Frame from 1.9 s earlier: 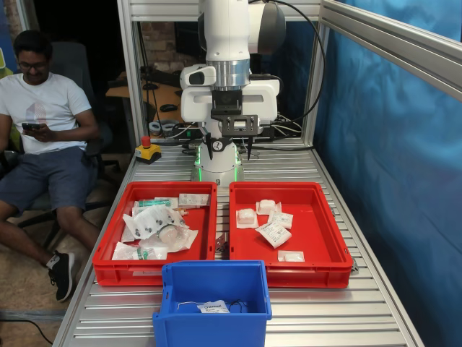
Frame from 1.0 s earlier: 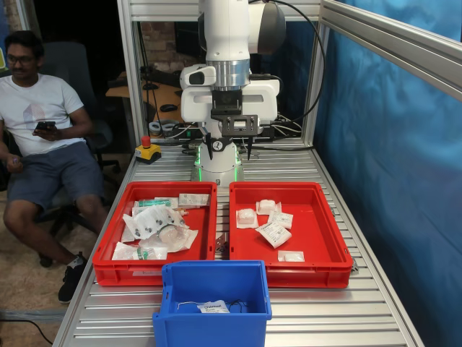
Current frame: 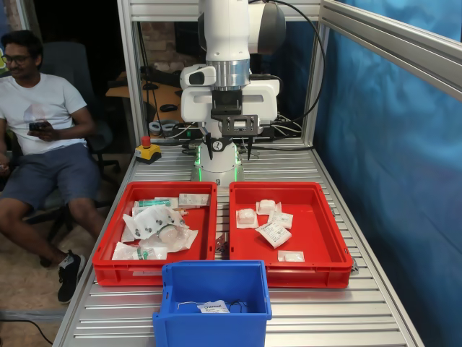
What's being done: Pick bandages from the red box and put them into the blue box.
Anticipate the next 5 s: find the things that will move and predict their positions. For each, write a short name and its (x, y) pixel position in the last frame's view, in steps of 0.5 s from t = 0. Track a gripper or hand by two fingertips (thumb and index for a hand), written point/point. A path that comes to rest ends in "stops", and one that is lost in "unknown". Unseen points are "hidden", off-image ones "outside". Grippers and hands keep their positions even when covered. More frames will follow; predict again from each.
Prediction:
robot gripper: (212, 160)/(248, 160) (212, 160)/(248, 160) (212, 160)/(248, 160) (212, 160)/(249, 160) (230, 167)/(267, 166) (246, 182)/(282, 180) (260, 215)/(295, 211) (267, 240)/(301, 234) (270, 253)/(305, 246) (273, 260)/(307, 252) (277, 261)/(311, 253)
human hand on the right: (40, 125)/(28, 132) (28, 127)/(21, 132) (31, 124)/(19, 129) (34, 114)/(22, 119) (35, 113)/(23, 119) (37, 113)/(24, 119) (34, 115)/(21, 120) (27, 116)/(17, 121) (29, 116)/(18, 122) (32, 116)/(19, 123) (34, 117)/(21, 124)

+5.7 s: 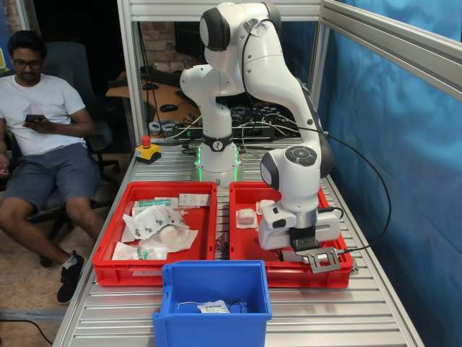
small white bandage packet: (292, 256) (297, 255) (298, 254) (299, 254) (295, 235) (291, 215) (254, 207) (211, 215) (205, 250) (204, 268) (203, 274)
robot gripper: (282, 264)/(315, 255) (287, 264)/(316, 256) (295, 262)/(310, 257) (300, 261)/(307, 258) (294, 238)/(302, 235) (289, 214)/(298, 212) (250, 206)/(260, 205) (205, 213)/(215, 214) (196, 250)/(207, 251) (197, 268)/(207, 271) (196, 267)/(210, 269)
human hand on the left: (8, 170)/(5, 176) outside outside (17, 168)/(14, 174) (11, 170)/(8, 176) (6, 172)/(3, 177) outside outside outside (13, 172)/(15, 178) (15, 172)/(19, 177)
human hand on the right: (36, 119)/(24, 125) (32, 119)/(20, 125) (35, 121)/(23, 127) (38, 121)/(27, 127) (36, 121)/(24, 127) (34, 121)/(22, 127) (30, 121)/(19, 127) (26, 121)/(16, 126) (30, 120)/(19, 125) (37, 120)/(26, 126) (40, 122)/(29, 129)

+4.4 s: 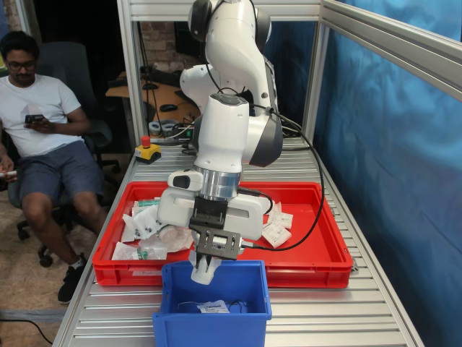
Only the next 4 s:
small white bandage packet: (204, 268) (205, 267) (193, 304) stops
robot gripper: (197, 269)/(207, 271) (198, 267)/(209, 269) (191, 266)/(217, 270) (184, 263)/(222, 268) (186, 237)/(229, 242) (196, 203)/(238, 207) (206, 176)/(248, 177) (208, 162)/(247, 163) (209, 148)/(247, 149)
human hand on the left: (12, 172)/(14, 178) (16, 172)/(21, 177) (12, 172)/(14, 177) (25, 150)/(31, 152) (36, 131)/(45, 132) (40, 123)/(50, 123) (40, 119)/(51, 120) (43, 120)/(53, 122) (46, 122)/(56, 124)
human hand on the right: (37, 119)/(25, 126) (40, 121)/(29, 128) (43, 124)/(31, 131) (46, 127)/(37, 137) (68, 115)/(62, 127) (115, 101)/(116, 110) (173, 91)/(179, 95) stops

